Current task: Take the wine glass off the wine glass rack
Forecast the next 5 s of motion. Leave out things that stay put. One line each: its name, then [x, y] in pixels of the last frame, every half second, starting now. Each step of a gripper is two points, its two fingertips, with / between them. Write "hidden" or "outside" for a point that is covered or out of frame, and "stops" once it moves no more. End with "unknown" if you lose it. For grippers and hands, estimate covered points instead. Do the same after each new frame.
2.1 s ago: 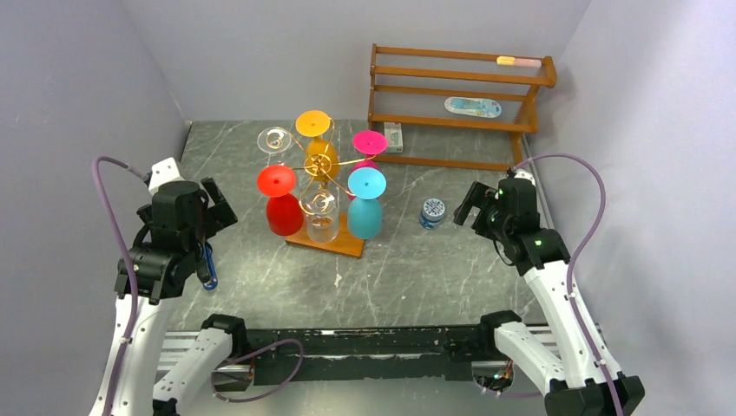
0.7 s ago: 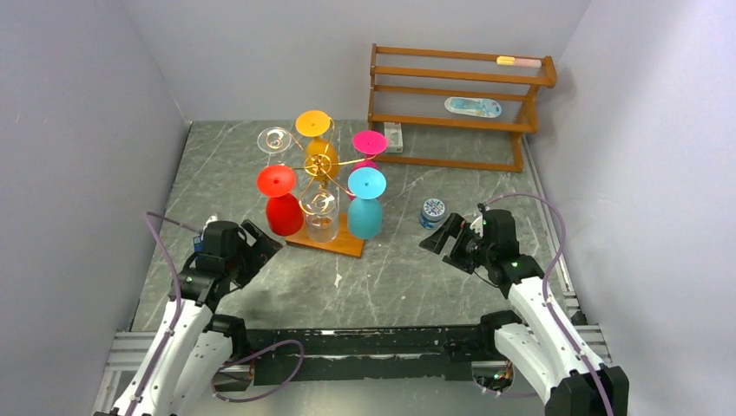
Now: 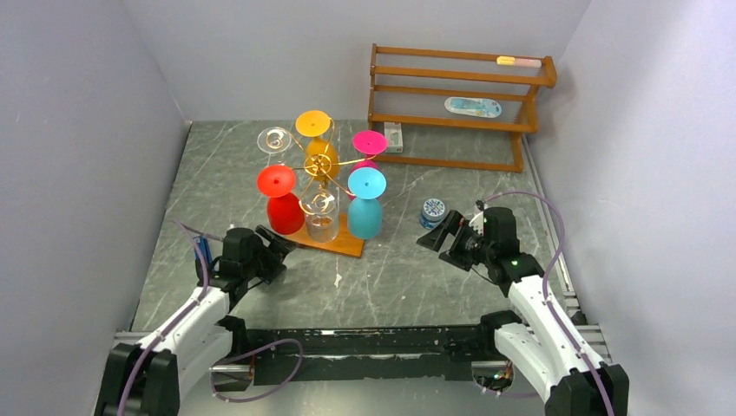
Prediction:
clear wine glass: [321, 214] [321, 214] [332, 207] [343, 201] stops
red wine glass: [282, 202] [282, 202] [290, 199] [298, 196] stops
gold wine glass rack with wooden base: [324, 208] [324, 208] [328, 201] [332, 194] stops
blue wine glass: [366, 205] [366, 205] [372, 193] [379, 180] stops
pink wine glass: [367, 163] [367, 163] [367, 154] [367, 146] stops
robot's left gripper: [284, 265]/[297, 245] [307, 257]/[315, 242] [330, 254]/[335, 238] [346, 242]/[350, 226] [342, 249]/[349, 231] [320, 279]/[336, 262] [292, 268]/[318, 258] [276, 250]/[308, 246] [271, 244]/[303, 244] [283, 239]/[313, 242] [289, 239]/[320, 244]
robot's right gripper: [419, 241]/[439, 255] [415, 238]/[434, 253] [413, 243]/[432, 258] [415, 243]/[435, 258] [422, 226]/[445, 240] [426, 203]/[447, 212] [421, 188]/[431, 194] [383, 197]/[397, 202] [375, 178]/[384, 189] [374, 181]/[381, 189] [361, 187]/[368, 194]

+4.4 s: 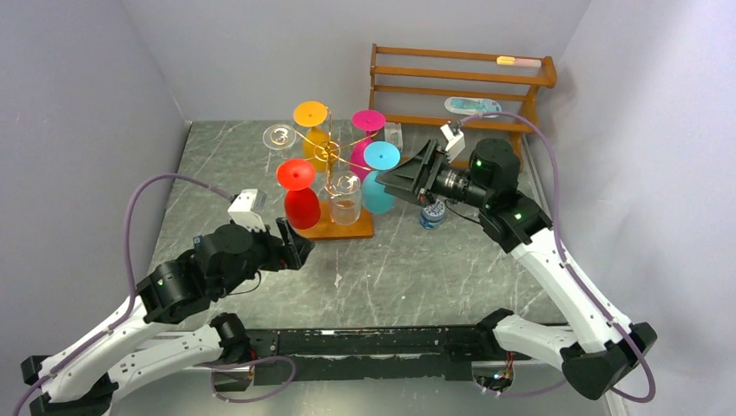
robot's left gripper: [283, 240]/[313, 242] [288, 238]/[319, 243] [293, 239]/[323, 246] [303, 241]/[330, 250] [309, 233]/[335, 243] [309, 234]/[335, 243] stops
robot's right gripper: [377, 178]/[385, 187] [362, 187]/[369, 194] [354, 184]/[359, 190] [355, 181]/[356, 183] [353, 179]/[357, 182] [352, 177]/[355, 180] [353, 176]/[353, 177] [350, 175]/[351, 176] [345, 179]/[346, 180] [340, 177]/[341, 178] [343, 163]/[344, 164]

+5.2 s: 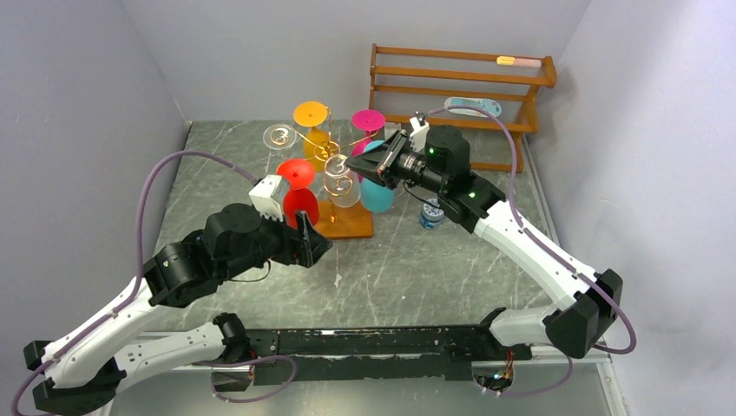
clear wine glass: [342, 183] [351, 184] [355, 185] [363, 189] [373, 194] [376, 215] [377, 241] [374, 249] [373, 246] [373, 242] [380, 250]
robot's left gripper: [303, 235]/[331, 242] [303, 235]/[332, 243] [309, 238]/[337, 247] [314, 239]/[342, 251] [322, 242]/[347, 255] [340, 247]/[359, 262] [356, 252]/[367, 261] [369, 261]/[377, 268] [372, 260]/[375, 264] [377, 266]/[377, 266] [381, 272]/[381, 272]
robot's right gripper: [346, 161]/[347, 163] [356, 164]/[357, 165] [361, 165]/[362, 166] [368, 165]/[368, 167] [378, 174]/[379, 175] [390, 206]/[391, 207] [385, 236]/[386, 236] [381, 240]/[381, 239] [381, 245]/[381, 245] [383, 252]/[383, 249] [384, 256]/[385, 254]

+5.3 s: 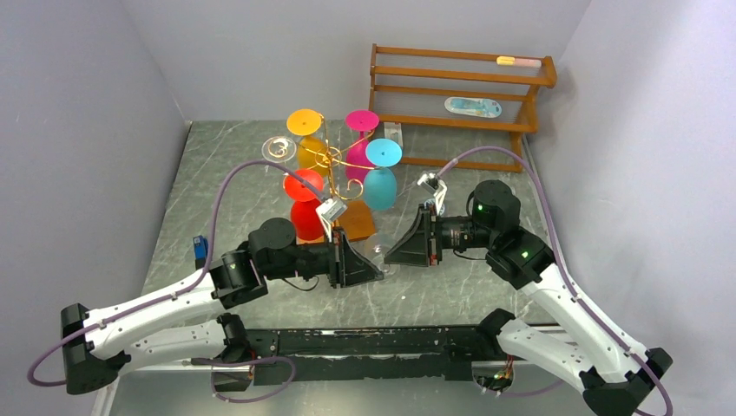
clear wine glass: [381, 252] [384, 254] [384, 249] [383, 255] [381, 265] [380, 274] [383, 279] [385, 281] [387, 283] [388, 282] [389, 276]
robot's left gripper: [382, 273]/[382, 273] [384, 272]/[388, 276] [389, 275]/[390, 276] [386, 282]/[387, 283] [374, 291]/[374, 293] [370, 305]/[370, 307] [371, 307]/[371, 308] [369, 310]/[369, 311] [371, 309]/[371, 311] [373, 306]/[371, 313] [367, 283]/[366, 314]
robot's right gripper: [384, 259]/[385, 256] [387, 257]/[387, 257] [389, 255]/[390, 255] [397, 224]/[420, 215] [408, 221]/[427, 223] [408, 239]/[410, 234] [396, 263]/[390, 255] [392, 270]/[388, 266] [392, 270]/[391, 270] [392, 272]/[391, 271] [385, 267]/[385, 267]

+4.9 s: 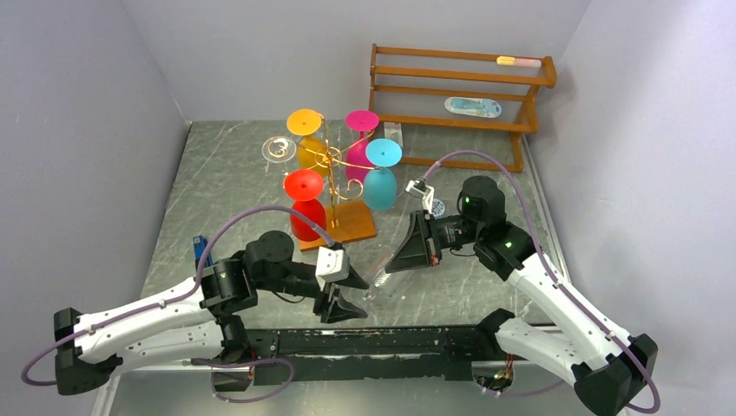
clear wine glass: [386, 279] [403, 262] [423, 239] [425, 232] [426, 224] stops
robot's left gripper: [369, 287]/[367, 314] [353, 271]/[356, 312] [341, 262]/[355, 296] [331, 260]/[348, 288] [323, 254]/[345, 278] [305, 245]/[333, 261] [288, 246]/[320, 256] [283, 244]/[317, 254] [280, 237]/[314, 246] [294, 224]/[327, 236] [299, 217]/[335, 226]
robot's right gripper: [386, 268]/[385, 268] [397, 250]/[398, 250] [424, 230]/[425, 230] [417, 215]/[418, 215] [436, 202]/[437, 202] [421, 215]/[422, 215] [417, 212]/[418, 212] [410, 210]/[419, 210] [418, 208]/[428, 208] [424, 211]/[438, 214] [427, 215]/[444, 219]

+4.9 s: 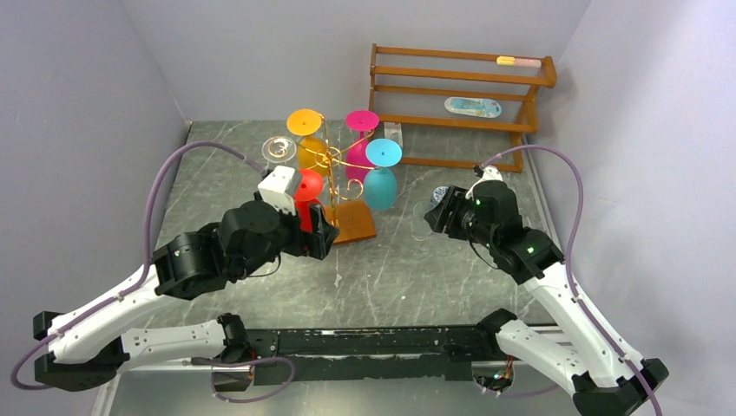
robot's left gripper: [302, 219]/[337, 229] [279, 200]/[317, 200] [284, 180]/[312, 176] [286, 179]/[305, 176] [287, 181]/[300, 179] [286, 180]/[295, 179] [286, 179]/[292, 178] [286, 180]/[289, 179] [287, 182]/[290, 182] stops
robot's right gripper: [427, 215]/[444, 219] [429, 216]/[446, 220] [428, 219]/[445, 223] [427, 216]/[444, 220] [415, 206]/[429, 208] [406, 211]/[419, 212] [406, 210]/[419, 212] [398, 205]/[408, 205] [349, 175]/[361, 172] [308, 185]/[326, 180] [311, 183]/[316, 181]

